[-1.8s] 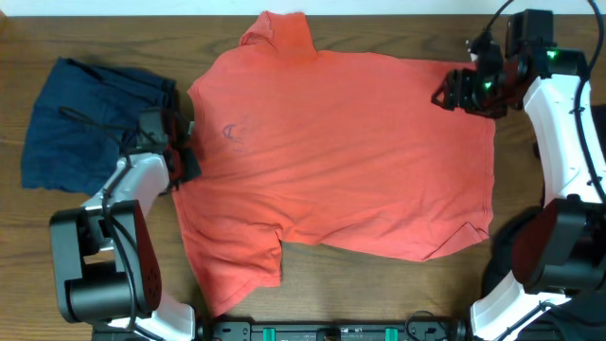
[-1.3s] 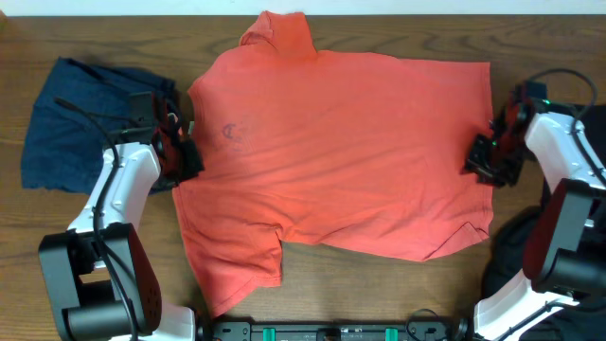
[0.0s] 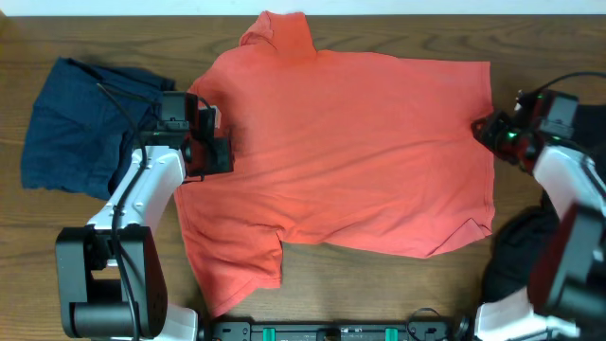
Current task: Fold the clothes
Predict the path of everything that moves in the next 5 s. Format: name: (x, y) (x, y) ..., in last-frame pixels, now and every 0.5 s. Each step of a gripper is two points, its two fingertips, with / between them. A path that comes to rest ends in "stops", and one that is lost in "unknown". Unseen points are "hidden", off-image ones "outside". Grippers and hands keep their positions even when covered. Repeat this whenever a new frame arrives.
robot's left gripper: (216, 160)/(234, 158) (218, 163)/(233, 162) (219, 166)/(233, 165) (219, 177)/(232, 176) (241, 162)/(254, 162) (246, 173)/(256, 173) stops
robot's right gripper: (476, 127)/(485, 135) (478, 203)/(488, 214) (468, 230)/(473, 236) (482, 249)/(484, 250) (461, 210)/(482, 231) (464, 224)/(482, 242) (476, 248)/(476, 248) (479, 224)/(495, 241) (471, 232)/(475, 238) (487, 241)/(487, 241) (496, 244)/(507, 254)

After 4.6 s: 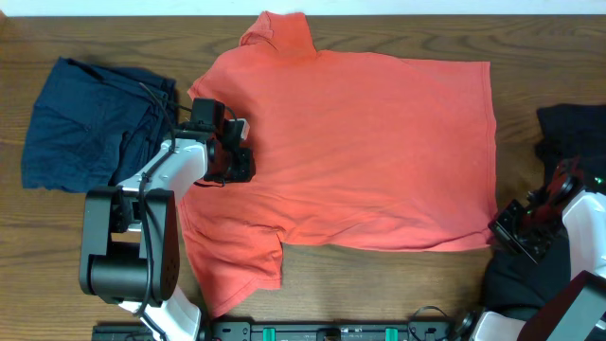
robot's left gripper: (246, 172)/(256, 171) (246, 172)/(256, 171) (246, 174)/(257, 174) (240, 166)/(262, 166) (200, 153)/(230, 152) (180, 127)/(205, 124) (195, 128)/(214, 128) (205, 132)/(208, 131) (203, 125)/(204, 125) (218, 131)/(219, 131) (202, 133)/(219, 131)
robot's right gripper: (492, 245)/(492, 245) (494, 239)/(509, 253) (480, 218)/(493, 233) (478, 187)/(490, 199) (486, 181)/(504, 199) (488, 181)/(508, 200) (489, 181)/(508, 200) (489, 180)/(509, 199) stops

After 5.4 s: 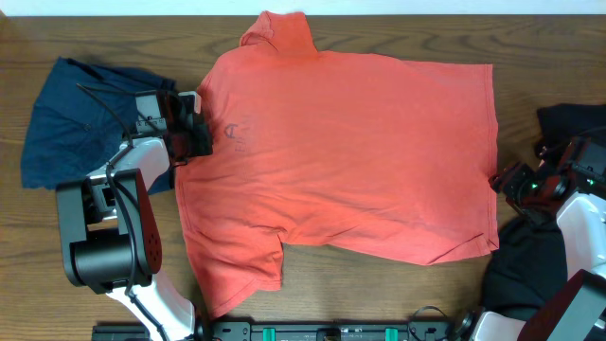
red t-shirt: (329, 161) (315, 159) (315, 159) (315, 159) (314, 159) (314, 158) (314, 158) (313, 158) (313, 158) (316, 158) (320, 157)
robot's left gripper: (209, 136)/(210, 136) (183, 122)/(184, 122) (182, 124)/(183, 124) stops
robot's right gripper: (491, 179)/(511, 198) (494, 179)/(516, 199) (497, 178)/(503, 184) (473, 165)/(476, 167) (458, 162)/(458, 162) (471, 151)/(471, 151) (434, 148)/(446, 151) (474, 145)/(488, 153) (465, 140)/(476, 148) (461, 146)/(461, 146) (485, 145)/(485, 145)

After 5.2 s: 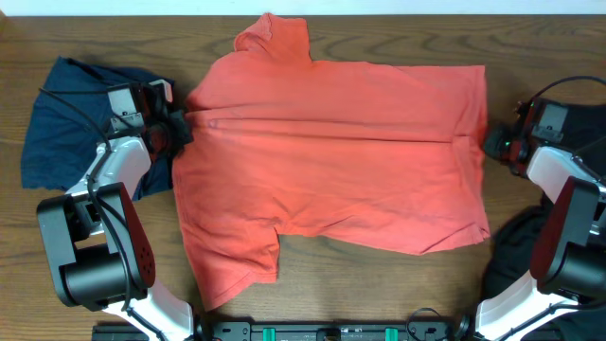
robot's left gripper: (184, 125)/(188, 124) (179, 120)/(196, 115) (208, 144)/(227, 139) (232, 177)/(252, 175) (228, 203)/(248, 202) (227, 199)/(247, 198) (227, 198)/(247, 197) (227, 204)/(247, 203) (224, 211)/(245, 210) (221, 213)/(247, 211) (223, 199)/(248, 198)
robot's right gripper: (489, 139)/(495, 143) (477, 161)/(488, 168) (489, 175)/(491, 176) (464, 140)/(476, 146) (452, 136)/(465, 141) (459, 141)/(459, 141) (485, 145)/(495, 151) (482, 143)/(484, 144) (480, 139)/(490, 146) (478, 137)/(478, 137) (494, 127)/(508, 138)

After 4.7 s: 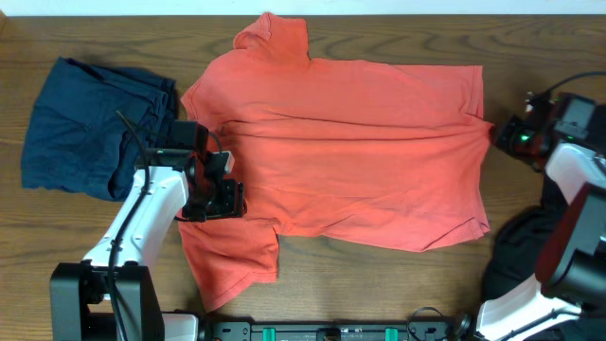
robot's left gripper: (222, 212)/(247, 210) (229, 193)/(243, 192) (234, 191)/(244, 191) (232, 184)/(248, 184) (242, 204)/(249, 204) (243, 205)/(250, 204) (242, 207)/(256, 205) (242, 199)/(260, 197) (241, 203)/(259, 201) (238, 216)/(257, 213) (212, 228)/(233, 221)
robot's right gripper: (492, 128)/(495, 131) (478, 165)/(482, 168) (462, 166)/(462, 166) (448, 142)/(453, 147) (479, 170)/(493, 185) (463, 174)/(471, 184) (474, 152)/(485, 161) (468, 165)/(480, 174) (475, 177)/(475, 177) (498, 174)/(498, 174) (497, 184)/(497, 184)

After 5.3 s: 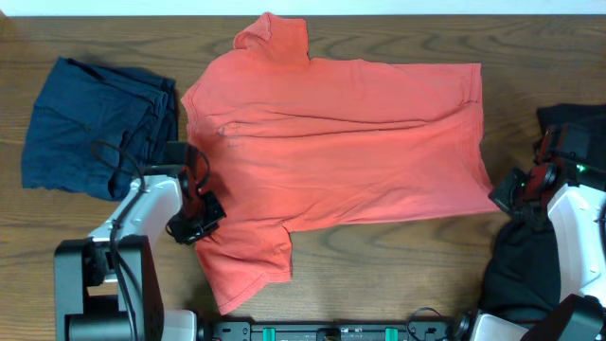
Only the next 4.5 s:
robot's left gripper: (213, 232)/(214, 231) (196, 244)/(198, 243) (195, 232)/(205, 225) (214, 208)/(228, 202) (220, 201)/(238, 195) stops
robot's right gripper: (505, 206)/(505, 206) (503, 184)/(520, 198) (483, 105)/(488, 108) (467, 108)/(468, 109) (501, 95)/(512, 101) (511, 84)/(518, 88) (481, 88)/(486, 90) (469, 91)/(478, 96) (473, 91)/(481, 96) (476, 94)/(483, 99)

